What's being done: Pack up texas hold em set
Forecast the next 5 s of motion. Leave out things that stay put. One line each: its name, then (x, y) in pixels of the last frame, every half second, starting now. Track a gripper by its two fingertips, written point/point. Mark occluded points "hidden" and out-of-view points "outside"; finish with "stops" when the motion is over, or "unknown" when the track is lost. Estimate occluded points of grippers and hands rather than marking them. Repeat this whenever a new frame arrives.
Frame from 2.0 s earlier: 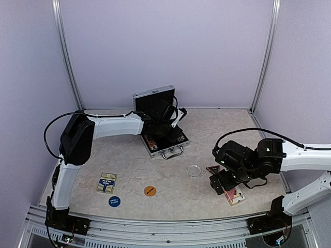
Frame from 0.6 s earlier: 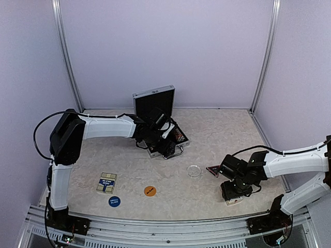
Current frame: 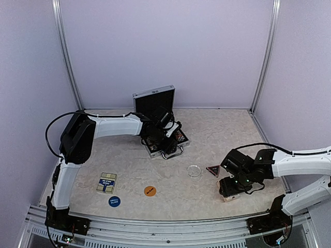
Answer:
aluminum poker case: (160, 123) (160, 123) (160, 123) (161, 127) (162, 134) (162, 141) (161, 143) stops
red card deck: (228, 190) (226, 179) (224, 170) (224, 166) (223, 165) (220, 164) (210, 156) (199, 146) (189, 142) (173, 144) (161, 145)
robot's left gripper: (165, 144)/(175, 151) (167, 147)/(175, 153) (168, 149)/(175, 154) (169, 154)/(175, 159) (169, 163)/(174, 169) (165, 170)/(170, 176) (161, 171)/(167, 178) (161, 161)/(171, 171) (148, 146)/(164, 156) (124, 143)/(141, 148) (112, 142)/(129, 145)
robot's right gripper: (221, 191)/(234, 188) (219, 180)/(233, 177) (218, 171)/(231, 168) (217, 166)/(231, 163) (217, 166)/(230, 162) (216, 168)/(229, 163) (206, 161)/(218, 153) (197, 153)/(207, 142) (189, 149)/(197, 135) (174, 148)/(177, 134) (162, 147)/(163, 132)

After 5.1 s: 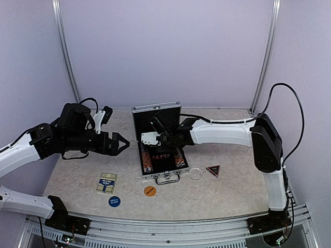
robot's right gripper: (161, 146)/(161, 132) (161, 152)/(160, 138) (160, 150)/(160, 136) (160, 150)/(160, 137) (160, 150)/(160, 136) (160, 151)/(160, 135) (157, 146)/(157, 132) (151, 137)/(154, 125) (150, 147)/(157, 137) (148, 141)/(159, 133) (150, 145)/(161, 138)

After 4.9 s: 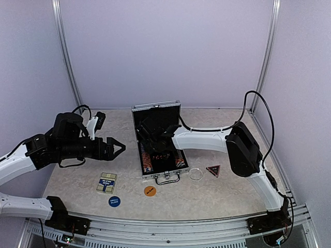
robot's left gripper: (108, 146)/(124, 147) (107, 146)/(124, 147) (109, 146)/(125, 147) (109, 147)/(125, 148) (108, 147)/(124, 148) (108, 147)/(124, 148) (108, 147)/(124, 148) (110, 147)/(125, 147) (111, 147)/(127, 148) (101, 150)/(119, 149) (98, 173)/(119, 174)
robot's right gripper: (149, 144)/(161, 137) (155, 150)/(167, 143) (162, 146)/(173, 139) (156, 136)/(167, 130) (156, 141)/(166, 136) (156, 140)/(166, 135) (154, 143)/(164, 139) (160, 146)/(171, 141) (160, 150)/(172, 143) (148, 176)/(163, 161) (166, 153)/(188, 138)

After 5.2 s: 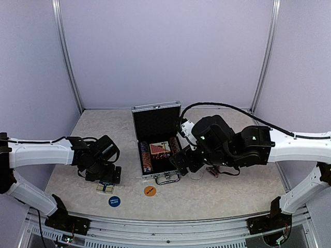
blue card deck: (107, 183) (107, 183) (107, 183) (108, 183) (113, 177) (123, 150) (125, 151) (126, 153) (128, 153) (129, 152) (134, 151)
robot's left gripper: (98, 178)/(120, 180) (100, 183)/(120, 186) (98, 179)/(119, 179) (100, 184)/(119, 185) (105, 184)/(119, 184) (119, 151)/(128, 150) (129, 151)/(124, 155) (131, 152)/(123, 157) (133, 153)/(126, 158) (134, 151)/(127, 156) (133, 149)/(125, 156)
robot's right gripper: (170, 160)/(191, 144) (176, 161)/(196, 146) (173, 165)/(193, 148) (172, 165)/(192, 149) (173, 164)/(193, 148) (161, 169)/(177, 152) (152, 167)/(158, 147) (145, 164)/(149, 145) (129, 154)/(135, 142) (125, 147)/(131, 139) (126, 148)/(132, 140)

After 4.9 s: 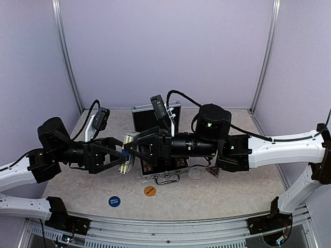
blue card deck: (129, 153) (162, 141) (161, 153) (159, 155) (163, 158) (162, 160) (163, 160) (163, 160) (163, 161) stops
robot's left gripper: (134, 150)/(125, 157) (112, 139)/(114, 138) (107, 152)/(111, 149) (104, 153)/(105, 150) (105, 155)/(106, 152) (106, 157)/(107, 154) (106, 156)/(108, 153) (107, 157)/(109, 154) stops
robot's right gripper: (125, 146)/(131, 139) (154, 141)/(163, 129) (156, 156)/(160, 140) (154, 158)/(155, 143) (160, 162)/(160, 148) (159, 165)/(159, 149) (156, 165)/(156, 148) (157, 148)/(162, 136) (159, 150)/(162, 139) (157, 157)/(159, 146) (152, 160)/(154, 148)

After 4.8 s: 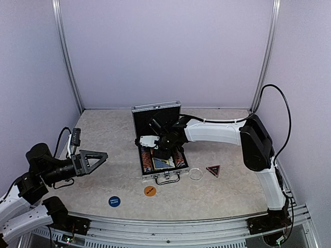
robot's left gripper: (105, 158)/(107, 155) (105, 159)/(107, 156) (104, 159)/(106, 156) (106, 163)/(110, 159) (110, 168)/(117, 163) (112, 168)/(118, 164) (113, 169)/(120, 164) (113, 170)/(120, 165) (112, 169)/(119, 165) (113, 170)/(119, 165) (110, 169)/(116, 164)
robot's right gripper: (156, 158)/(157, 146) (155, 166)/(156, 155) (156, 166)/(159, 152) (161, 155)/(172, 137) (187, 168)/(202, 155) (190, 175)/(204, 163) (191, 181)/(203, 169) (193, 178)/(200, 171) (194, 175)/(202, 166) (169, 157)/(178, 148) (156, 155)/(164, 147)

